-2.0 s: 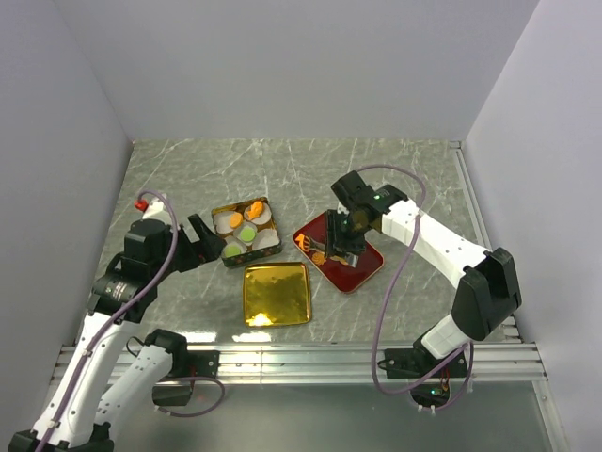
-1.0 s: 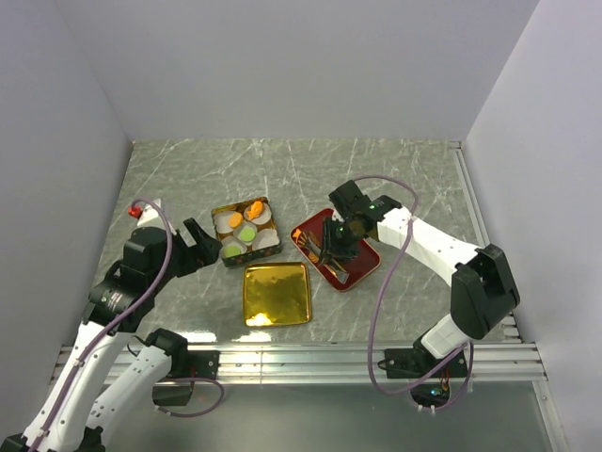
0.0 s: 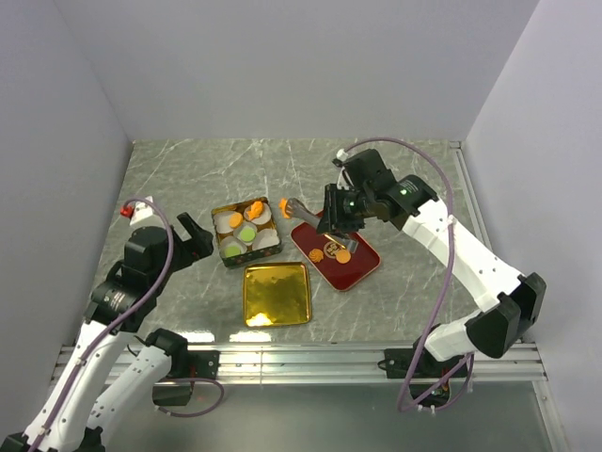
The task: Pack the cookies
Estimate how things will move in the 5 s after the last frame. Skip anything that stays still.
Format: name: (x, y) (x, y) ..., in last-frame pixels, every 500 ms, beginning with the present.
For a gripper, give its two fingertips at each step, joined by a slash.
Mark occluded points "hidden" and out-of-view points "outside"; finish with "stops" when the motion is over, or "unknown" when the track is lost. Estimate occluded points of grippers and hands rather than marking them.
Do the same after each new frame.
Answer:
metal tongs: (319, 225) (300, 234) (295, 241) (294, 241) (295, 237) (312, 215) (363, 184) (389, 199) (392, 212) stops
orange fish-shaped cookie: (285, 207) (267, 224) (267, 235) (268, 237) stops
robot's left gripper: (178, 246)/(209, 233) (164, 244)/(195, 229) (169, 245)/(200, 231) (169, 245)/(200, 231) (168, 245)/(200, 231) (167, 248)/(199, 233) (166, 249)/(197, 234) (167, 249)/(198, 234) stops
robot's right gripper: (317, 232)/(324, 232) (295, 246)/(302, 245) (295, 249)/(303, 248) (295, 248)/(302, 246) (293, 248)/(307, 245) (302, 223)/(317, 221) (363, 187)/(377, 190) (380, 201)/(393, 205) (384, 216)/(398, 221) (380, 217)/(405, 226) (348, 181)/(377, 189)

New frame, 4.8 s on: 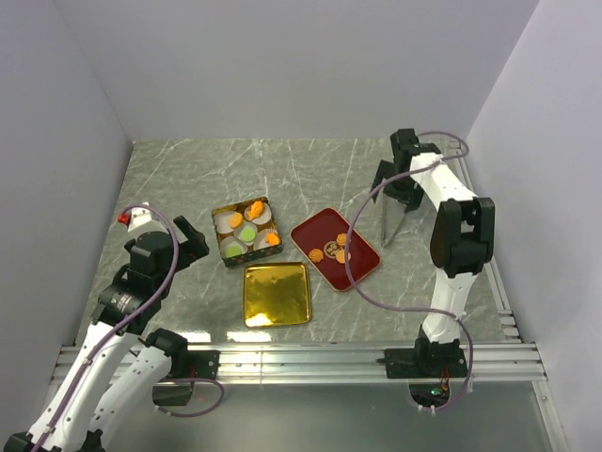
red tray: (336, 250) (336, 250) (336, 250) (336, 250) (336, 250) (336, 250) (337, 247) (348, 230) stops
green Santa tin lid with gold inside: (277, 294) (277, 294) (277, 294) (277, 294) (277, 294) (277, 294) (277, 294) (277, 294) (277, 294) (276, 292) (271, 283)
robot's left gripper: (170, 250)/(202, 235) (169, 249)/(201, 233) (183, 251)/(211, 234) (212, 274)/(234, 258) (222, 296)/(243, 281) (222, 303)/(240, 291) (225, 302)/(242, 290) (225, 303)/(243, 291) (235, 306)/(251, 298) (247, 304)/(249, 303) (241, 300)/(241, 300)
robot's right gripper: (375, 201)/(403, 210) (322, 182)/(350, 180) (327, 213)/(352, 207) (325, 231)/(354, 230) (319, 261)/(341, 260) (313, 273)/(333, 270) (317, 269)/(332, 267) (318, 237)/(330, 236) (315, 211)/(331, 210) (323, 228)/(340, 227) (318, 218)/(334, 218)

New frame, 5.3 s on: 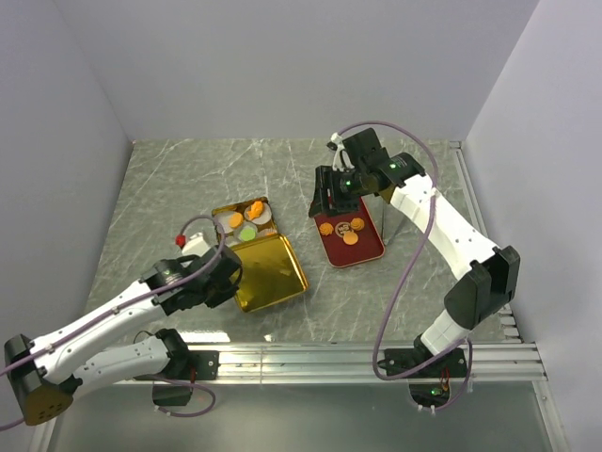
green Santa tin lid with gold inside: (265, 273) (258, 255) (256, 240) (256, 239) (264, 236) (280, 224) (280, 216) (277, 211) (277, 205) (277, 202) (254, 197)
robot's left gripper: (233, 291)/(233, 291) (229, 273)/(229, 273) (225, 264)/(225, 264) (224, 264)/(225, 264) (211, 269)/(226, 255) (211, 231)/(221, 205) (237, 197)/(243, 164) (265, 189)/(271, 168) (268, 185)/(271, 179) (265, 185)/(266, 183) (239, 173)/(239, 172)
robot's right gripper: (309, 215)/(325, 215) (288, 235)/(303, 234) (279, 239)/(293, 239) (270, 243)/(274, 244) (278, 239)/(280, 239) (292, 231)/(294, 230) (295, 221)/(298, 219) (292, 209)/(295, 207) (288, 218)/(301, 203) (286, 227)/(311, 199) (310, 241)/(337, 211)

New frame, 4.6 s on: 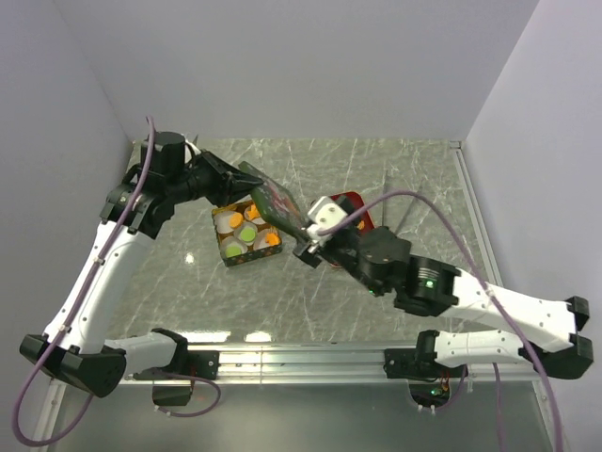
green Santa tin lid with gold inside: (274, 201) (247, 195) (231, 191) (234, 188) (237, 181) (243, 175) (248, 178) (247, 189) (259, 196) (262, 200) (249, 211)
robot's left gripper: (260, 183)/(261, 181) (228, 169)/(229, 167) (217, 188)/(218, 187) (216, 182)/(217, 182) (217, 177)/(217, 177) (220, 171)/(220, 171) (218, 188)/(225, 181) (216, 203)/(226, 193) (220, 210)/(234, 199) (207, 203)/(222, 194) (197, 222)/(211, 212)
robot's right gripper: (295, 230)/(321, 202) (301, 236)/(325, 209) (265, 196)/(270, 194) (269, 191)/(273, 192) (275, 179)/(277, 181) (276, 180)/(272, 183) (281, 180)/(279, 181) (274, 187)/(274, 188) (274, 189)/(275, 191) (274, 193)/(275, 195) (256, 206)/(257, 208)

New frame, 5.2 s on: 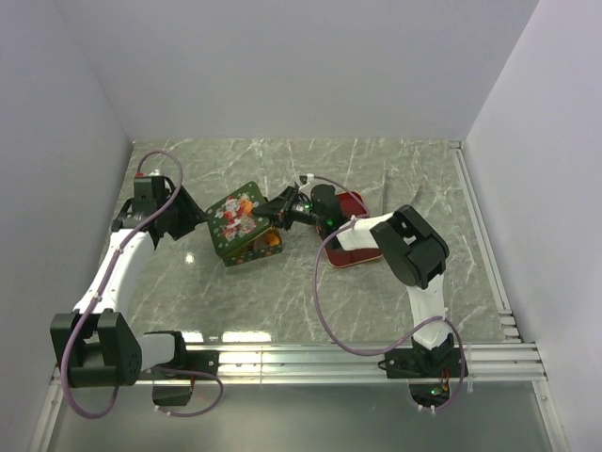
green Santa tin lid with gold inside: (240, 219) (242, 219) (242, 222) (243, 223) (246, 225) (249, 226) stops
robot's left gripper: (194, 227)/(207, 217) (198, 233)/(210, 223) (206, 237)/(217, 228) (212, 235)/(221, 226) (213, 234)/(221, 226) (214, 233)/(222, 225) (216, 230)/(224, 223) (219, 228)/(227, 220) (220, 224)/(228, 217) (217, 222)/(225, 215) (221, 225)/(230, 218)
robot's right gripper: (252, 211)/(253, 213) (254, 212)/(254, 214) (255, 214)/(255, 216) (257, 218)/(257, 219) (260, 217)/(267, 227) (268, 216)/(278, 227) (294, 218)/(302, 225) (288, 236)/(289, 236) (284, 239)/(284, 239) (277, 246)/(277, 246) (292, 235)/(292, 235)

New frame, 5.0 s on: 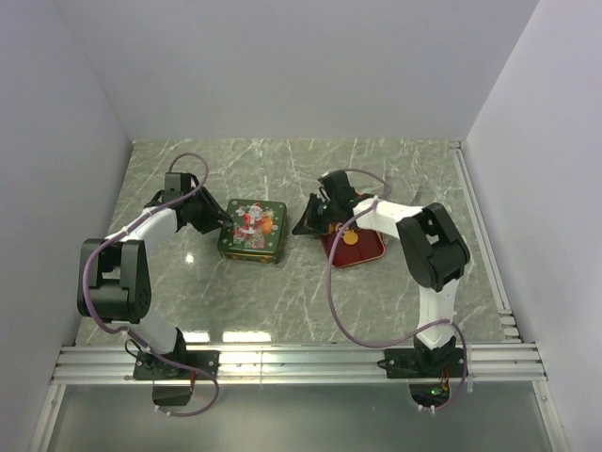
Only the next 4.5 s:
robot's left gripper: (221, 225)/(230, 218) (222, 227)/(230, 220) (222, 227)/(230, 220) (223, 230)/(231, 222) (222, 231)/(230, 224) (215, 226)/(224, 219) (190, 201)/(215, 186) (165, 198)/(191, 180) (139, 228)/(164, 209) (152, 228)/(180, 214)
robot's right gripper: (293, 233)/(293, 233) (270, 215)/(273, 217) (252, 207)/(253, 209) (262, 234)/(265, 236) (265, 232)/(267, 234) (257, 192)/(260, 193) (256, 190)/(264, 190) (274, 227)/(286, 217) (309, 246)/(326, 235) (328, 243)/(355, 235)

